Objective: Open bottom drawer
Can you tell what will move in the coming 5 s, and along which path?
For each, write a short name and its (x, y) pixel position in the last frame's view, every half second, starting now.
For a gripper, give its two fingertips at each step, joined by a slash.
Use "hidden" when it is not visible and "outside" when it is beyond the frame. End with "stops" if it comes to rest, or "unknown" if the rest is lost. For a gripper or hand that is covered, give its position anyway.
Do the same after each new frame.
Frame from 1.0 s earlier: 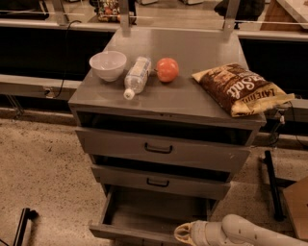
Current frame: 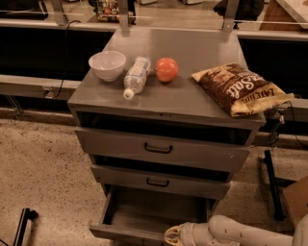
robot gripper with yellow fingers: (166, 234)/(165, 237) (166, 233)/(165, 237) (165, 233)/(164, 237) (166, 231)/(165, 235) (171, 227)/(170, 231) (174, 225)/(173, 229) (175, 224)/(174, 228) (173, 223)/(172, 226) (170, 219)/(169, 222) (170, 216)/(168, 219) (171, 215)/(170, 219)

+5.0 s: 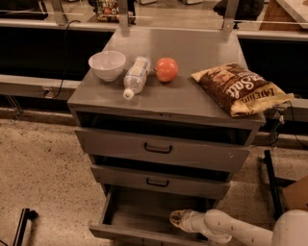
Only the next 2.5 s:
gray wooden drawer: (153, 215) (153, 216) (153, 218) (152, 220) (151, 223) (151, 223)
robot gripper with yellow fingers: (171, 215)/(170, 219) (169, 223)/(168, 227) (167, 231)/(166, 235) (166, 234)/(166, 237) (166, 238)/(166, 242) (169, 234)/(168, 238)

